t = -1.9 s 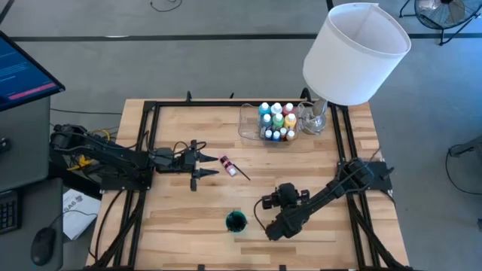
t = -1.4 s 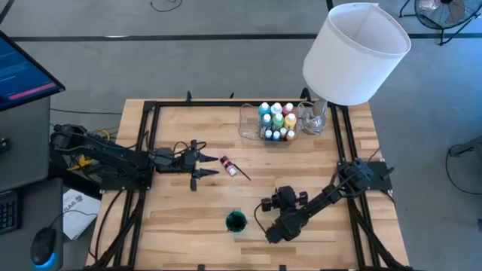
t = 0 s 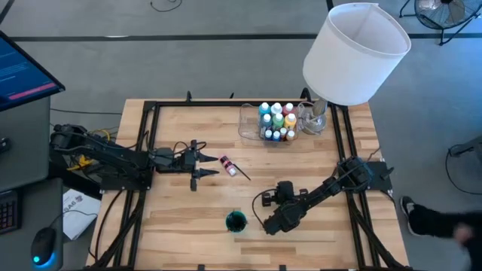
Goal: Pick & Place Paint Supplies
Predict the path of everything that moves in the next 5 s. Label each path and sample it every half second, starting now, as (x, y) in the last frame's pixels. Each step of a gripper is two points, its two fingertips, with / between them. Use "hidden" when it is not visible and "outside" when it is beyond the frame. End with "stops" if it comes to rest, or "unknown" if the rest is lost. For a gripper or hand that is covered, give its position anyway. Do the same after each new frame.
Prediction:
thin dark paintbrush: hidden hidden hidden hidden hidden hidden (261, 190) (255, 196) (239, 207) (222, 218) (229, 226)
robot's right gripper: (281, 187)/(281, 187) (281, 187)/(281, 187) (277, 186)/(277, 186) (274, 184)/(274, 184) (266, 183)/(266, 183) (258, 181)/(258, 181) (256, 184)/(256, 184) (252, 188)/(252, 188) (236, 197)/(236, 197) (216, 210)/(216, 210) (222, 219)/(222, 219)

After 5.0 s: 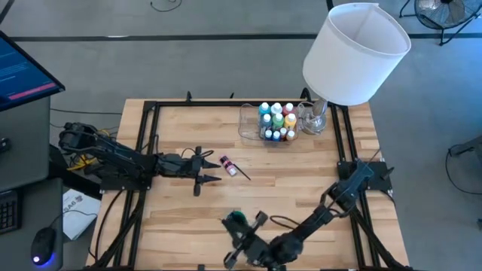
robot's left gripper: (221, 169)/(221, 175) (221, 169)/(221, 175) (221, 169)/(221, 175) (221, 169)/(221, 175) (221, 169)/(221, 175) (221, 169)/(221, 175) (221, 179)/(219, 186) stops
robot's right gripper: (222, 219)/(222, 219) (220, 218)/(220, 218) (222, 214)/(222, 214) (225, 213)/(225, 213) (224, 214)/(227, 210) (221, 214)/(225, 209) (226, 209)/(231, 204) (234, 198)/(240, 194) (205, 208)/(209, 202) (222, 213)/(226, 208) (220, 212)/(223, 207)

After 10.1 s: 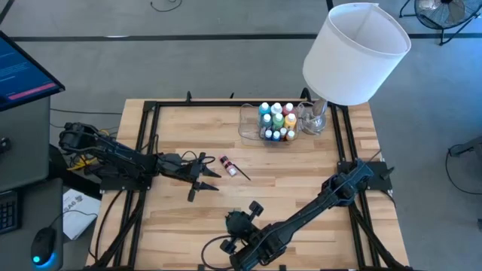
robot's left gripper: (221, 180)/(219, 186) (221, 180)/(219, 186) (221, 180)/(219, 186) (220, 180)/(219, 186) (221, 180)/(220, 186) (220, 166)/(220, 171) (213, 164)/(213, 170) (214, 161)/(214, 167) (214, 159)/(214, 165) (219, 161)/(219, 166) (237, 163)/(236, 169)
robot's right gripper: (226, 215)/(228, 212) (221, 215)/(227, 208) (210, 214)/(217, 202) (185, 227)/(186, 214) (178, 217)/(174, 205) (201, 183)/(193, 172) (234, 175)/(225, 169) (224, 175)/(220, 169) (220, 170)/(218, 161) (245, 172)/(245, 162) (256, 171)/(259, 162)

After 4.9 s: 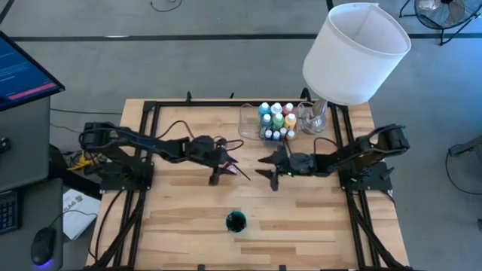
black paintbrush: (240, 171) (240, 171) (240, 171) (241, 170) (250, 161) (256, 156) (258, 157) stops
robot's left gripper: (236, 164)/(235, 170) (236, 148)/(236, 152) (234, 146)/(235, 150) (228, 148)/(229, 152) (219, 154)/(220, 158) (233, 154)/(234, 158) (230, 152)/(231, 156) (225, 158)/(226, 162) (234, 162)/(234, 166) (232, 161)/(232, 165) (227, 162)/(227, 166)

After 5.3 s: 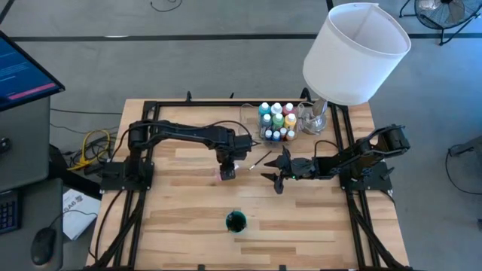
pink paint bottle: (228, 171) (226, 169) (224, 167) (222, 165) (221, 163) (221, 162) (221, 161) (221, 161) (221, 161) (221, 161) hidden
robot's left gripper: (228, 163)/(228, 168) (226, 162)/(227, 166) (220, 164)/(221, 167) (214, 162)/(214, 166) (212, 164)/(212, 168) (206, 164)/(206, 168) (217, 157)/(217, 161) (223, 160)/(222, 164) (223, 160)/(222, 164) (225, 154)/(225, 156) (265, 129)/(265, 131)

